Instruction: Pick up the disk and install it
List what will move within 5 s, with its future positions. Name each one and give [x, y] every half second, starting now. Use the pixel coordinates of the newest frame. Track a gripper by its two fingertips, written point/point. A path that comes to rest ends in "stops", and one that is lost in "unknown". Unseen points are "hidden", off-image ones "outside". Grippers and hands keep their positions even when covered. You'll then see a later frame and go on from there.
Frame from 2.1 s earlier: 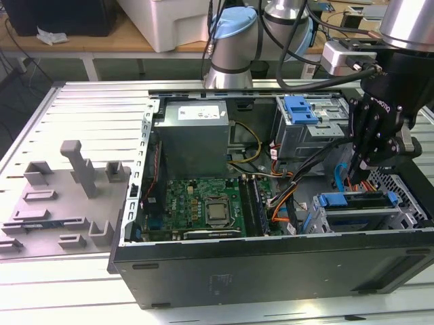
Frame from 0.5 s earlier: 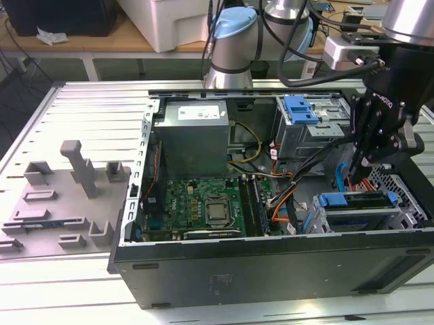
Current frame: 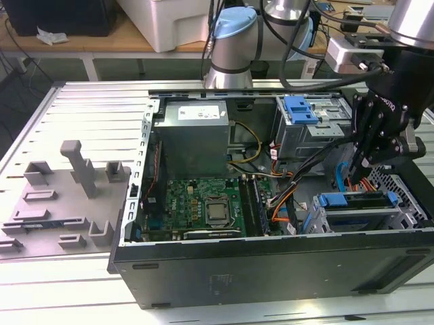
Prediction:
gripper: [359, 169]/[360, 172] [359, 169]/[361, 172] [359, 169]/[361, 172] [362, 170]/[363, 173] [364, 171]/[366, 174] [364, 172]/[366, 175] [364, 172]/[365, 176] [362, 173]/[364, 176] [363, 174]/[365, 177] stops

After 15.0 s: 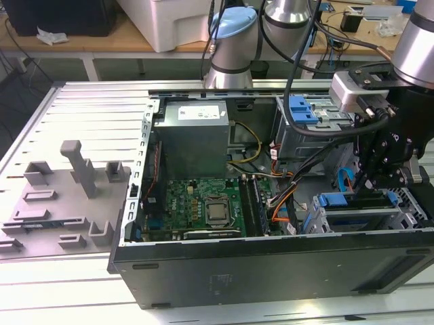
gripper: [362, 186]/[364, 189] [362, 186]/[363, 189] [361, 187]/[363, 190] [361, 187]/[363, 190] [361, 187]/[363, 191] [361, 187]/[363, 191] [361, 187]/[363, 191] [359, 185]/[364, 193] [357, 180]/[367, 198] stops

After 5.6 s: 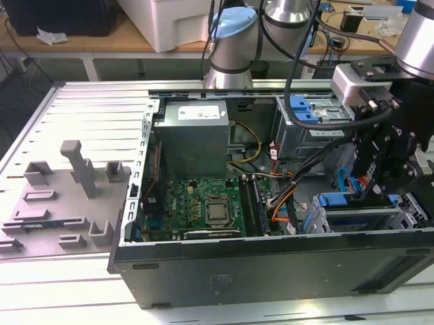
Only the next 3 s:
gripper: [359, 173]/[371, 194] [360, 169]/[373, 191] [361, 167]/[374, 188] [361, 164]/[375, 185] [361, 163]/[374, 185] [361, 164]/[374, 184] [367, 174]/[367, 175]

